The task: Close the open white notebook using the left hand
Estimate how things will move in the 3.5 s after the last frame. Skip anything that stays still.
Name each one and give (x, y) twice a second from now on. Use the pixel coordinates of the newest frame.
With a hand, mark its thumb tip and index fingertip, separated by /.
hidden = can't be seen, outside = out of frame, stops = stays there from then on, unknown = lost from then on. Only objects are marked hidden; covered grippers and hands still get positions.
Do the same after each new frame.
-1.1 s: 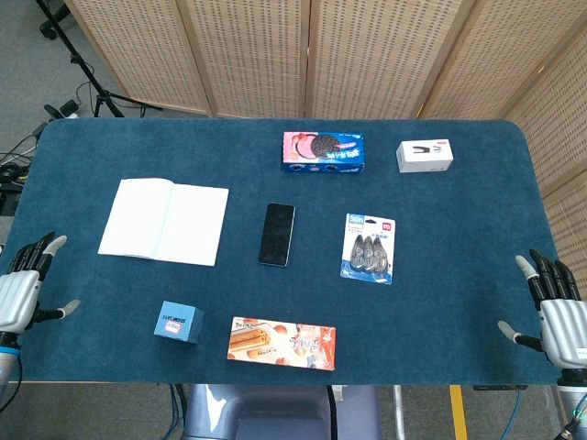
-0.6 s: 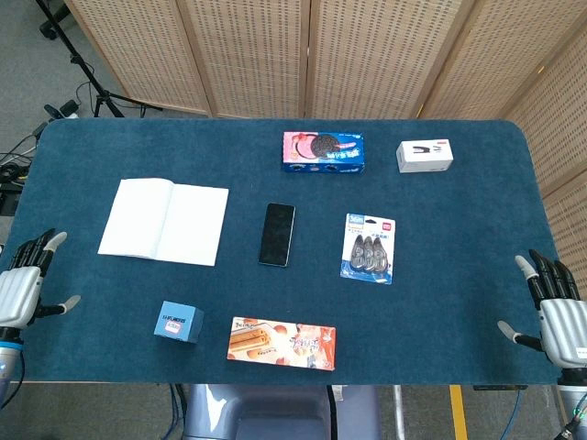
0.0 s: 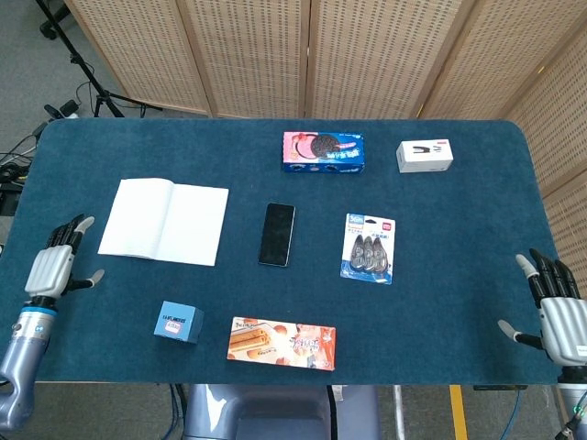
white notebook: (164, 222) (164, 222) (164, 222) (164, 220) (168, 216) (181, 215) (201, 220) (201, 220)
left robot hand: (103, 271)/(93, 218) (128, 260)/(120, 211) (131, 258)/(122, 211) (128, 253)/(120, 208) (129, 246)/(130, 203) (152, 246)/(166, 206) (192, 250)/(221, 220) (160, 245)/(165, 194)

